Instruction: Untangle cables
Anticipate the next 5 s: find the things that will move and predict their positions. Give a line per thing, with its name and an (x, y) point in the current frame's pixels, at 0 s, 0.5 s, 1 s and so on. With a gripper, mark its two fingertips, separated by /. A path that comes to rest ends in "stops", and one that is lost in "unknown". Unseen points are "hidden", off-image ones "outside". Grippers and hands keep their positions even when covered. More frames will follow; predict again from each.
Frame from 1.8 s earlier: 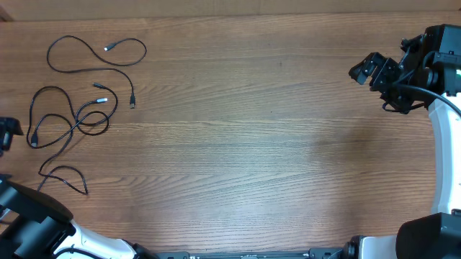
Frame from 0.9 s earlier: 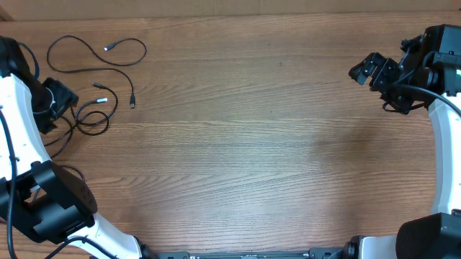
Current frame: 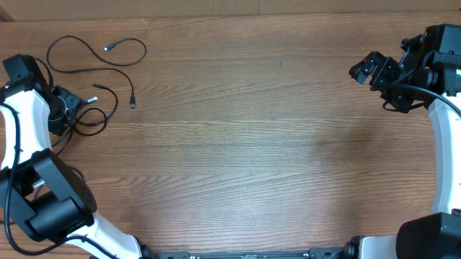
black cable with silver plug: (73, 116) (73, 115) (73, 115) (73, 114) (73, 113) (72, 110) (72, 109) (72, 110) (72, 110) (72, 110) (77, 97)
robot's left gripper: (68, 126)/(80, 108) (69, 126)/(86, 103) (63, 143)/(81, 109) (77, 135)/(87, 111) (83, 132)/(89, 114) (81, 102)/(81, 102) (84, 88)/(86, 87) (58, 99)/(78, 71) (33, 163)/(37, 127) (50, 138)/(51, 129) (49, 113)/(49, 113)
robot's right gripper: (353, 72)/(381, 93) (347, 79)/(374, 100) (345, 79)/(372, 100) stops

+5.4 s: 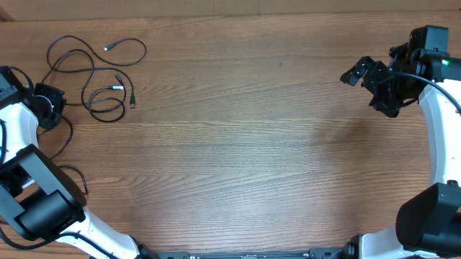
robot's left gripper: (62, 105)/(63, 101) (46, 134)/(51, 109) (21, 111)/(30, 76) (69, 89)/(96, 64) (87, 146)/(125, 128) (87, 152)/(128, 136) stops
robot's right gripper: (344, 79)/(370, 102) (344, 79)/(370, 101) (342, 84)/(369, 107) (353, 104)/(382, 125) (363, 149)/(402, 163) (358, 170)/(397, 186) (358, 170)/(397, 186) (361, 168)/(401, 185) (349, 155)/(387, 165) (351, 148)/(389, 156) (335, 145)/(372, 145)

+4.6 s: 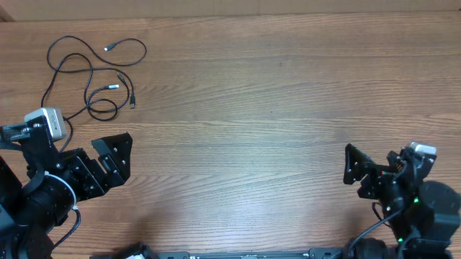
robot's right gripper: (349, 147)/(387, 153) (335, 144)/(372, 143) (335, 142)/(372, 140) (332, 142)/(368, 138) (329, 145)/(366, 143) (333, 145)/(372, 142) stops

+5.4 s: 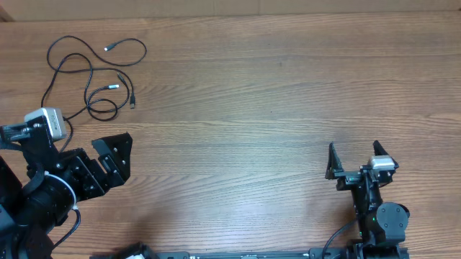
robot's left gripper: (87, 152)/(127, 136) (87, 152)/(127, 136) (87, 152)/(127, 136) (80, 166)/(122, 147) (100, 153)/(143, 146) (128, 169)/(166, 169) (139, 154)/(176, 162) (150, 150)/(186, 166) (129, 151)/(168, 156) (127, 146)/(166, 149) (117, 150)/(155, 146)

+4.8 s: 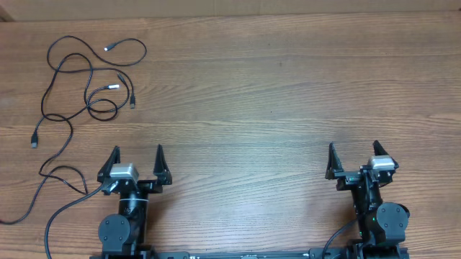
robot's left gripper: (120, 147)/(159, 145) (115, 155)/(153, 148) stops

